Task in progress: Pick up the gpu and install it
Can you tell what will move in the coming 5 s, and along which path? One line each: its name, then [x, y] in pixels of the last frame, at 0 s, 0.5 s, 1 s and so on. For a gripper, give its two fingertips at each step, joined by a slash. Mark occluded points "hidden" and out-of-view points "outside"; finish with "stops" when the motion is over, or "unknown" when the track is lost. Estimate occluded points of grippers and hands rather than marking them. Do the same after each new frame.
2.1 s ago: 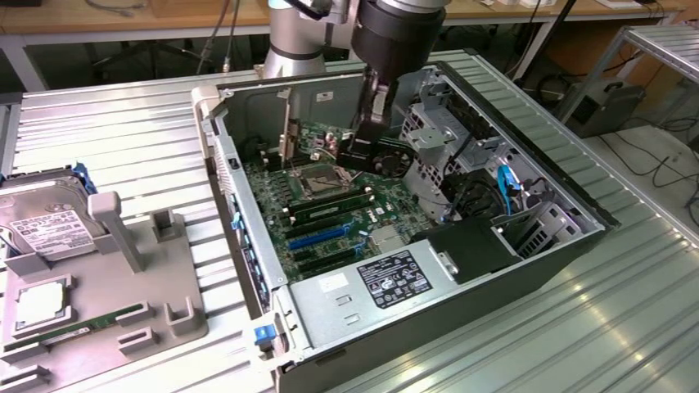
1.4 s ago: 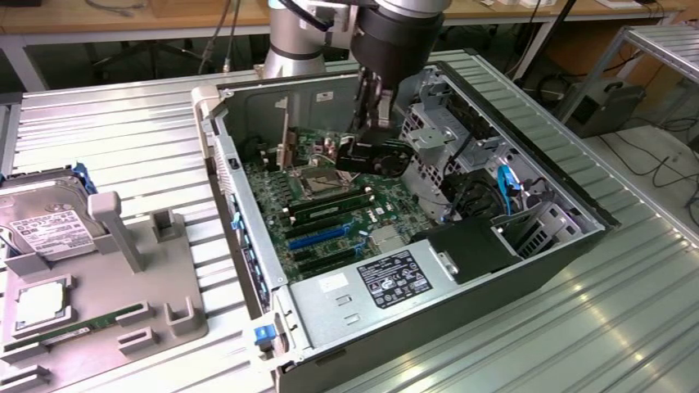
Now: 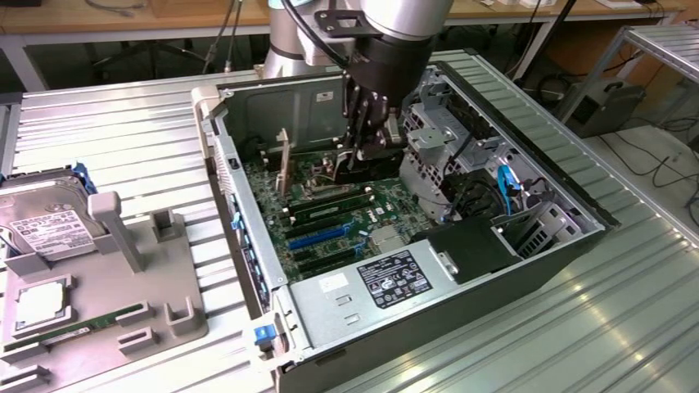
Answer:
black graphics card: [342, 167] [341, 172] [340, 178] [339, 182] [335, 188] [331, 193] [327, 199] [325, 202] [323, 205] [322, 209] [322, 214]
robot gripper: [371, 159]/[366, 153] [371, 165]/[365, 158] [369, 170]/[364, 163] [367, 175]/[362, 168] [363, 180]/[358, 174] [358, 186]/[354, 179] [354, 191]/[349, 184] [351, 195]/[347, 188] [348, 199]/[344, 192] [347, 202]/[342, 196] [345, 207]/[341, 200]

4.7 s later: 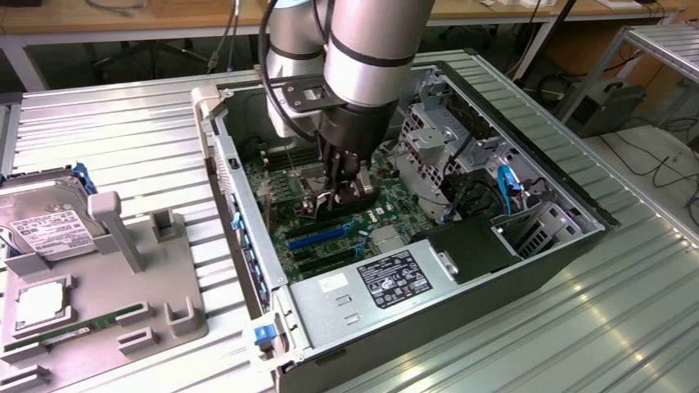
black graphics card: [322, 211] [322, 215] [321, 219] [320, 222] [320, 225] stops
robot gripper: [346, 204]/[342, 198] [344, 209]/[340, 202] [342, 213]/[338, 206] [341, 215]/[336, 208] [339, 218]/[335, 210] [338, 220]/[333, 212] [337, 217]/[331, 208] [336, 213]/[329, 201] [334, 211]/[328, 201] stops

